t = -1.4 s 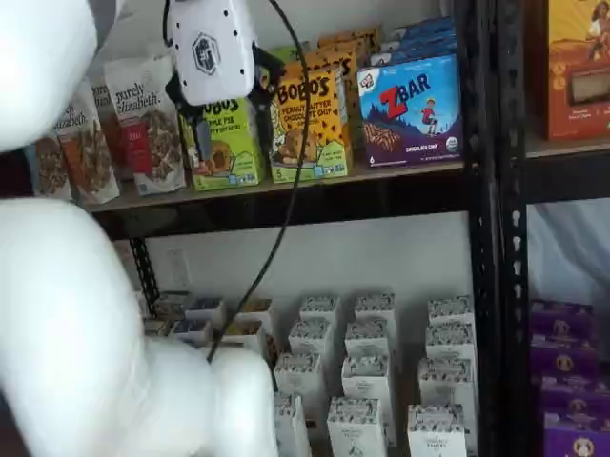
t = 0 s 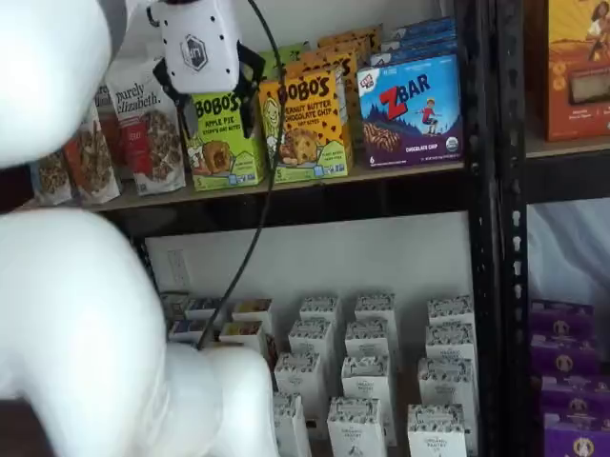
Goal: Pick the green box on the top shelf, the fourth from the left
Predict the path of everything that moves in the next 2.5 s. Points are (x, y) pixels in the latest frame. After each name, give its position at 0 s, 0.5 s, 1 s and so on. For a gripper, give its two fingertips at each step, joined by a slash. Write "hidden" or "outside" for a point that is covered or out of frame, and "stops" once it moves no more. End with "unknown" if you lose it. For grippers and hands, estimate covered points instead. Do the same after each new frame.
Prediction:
robot gripper: (190, 139)/(248, 137) (188, 125)/(245, 122) (187, 110)/(243, 106) (188, 106)/(242, 101) (190, 103)/(242, 99) (193, 101)/(242, 97)

